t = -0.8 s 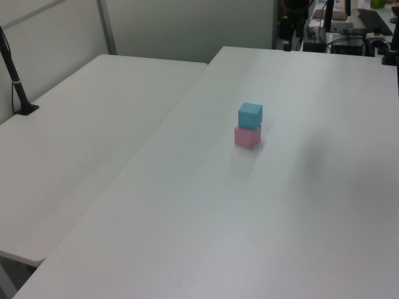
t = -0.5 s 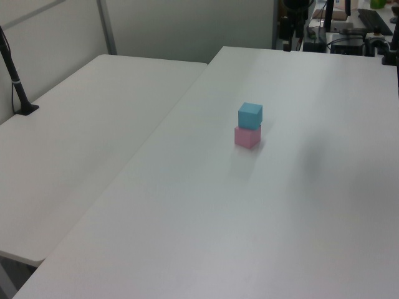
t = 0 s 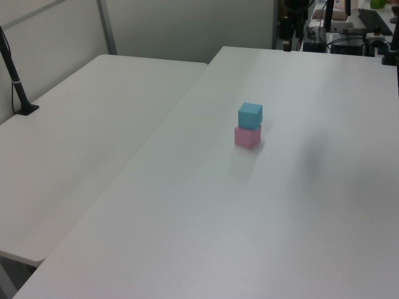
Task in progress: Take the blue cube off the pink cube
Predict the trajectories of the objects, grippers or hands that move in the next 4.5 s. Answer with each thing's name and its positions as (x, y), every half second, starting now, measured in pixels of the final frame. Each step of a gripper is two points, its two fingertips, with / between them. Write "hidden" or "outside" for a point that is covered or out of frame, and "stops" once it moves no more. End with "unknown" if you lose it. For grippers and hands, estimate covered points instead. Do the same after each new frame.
blue cube: (250, 116) (250, 116) (250, 116) (250, 116) (250, 116) (250, 116) (250, 116) (259, 104) (267, 102) (268, 105)
gripper: (299, 38)/(288, 51) (299, 40)/(288, 53) (282, 68)/(271, 81) (258, 100)/(249, 113) (253, 104)/(244, 118) (253, 99)/(242, 112) (255, 111)/(247, 123) (262, 99)/(257, 107) (270, 98)/(266, 106) (268, 83)/(264, 97)

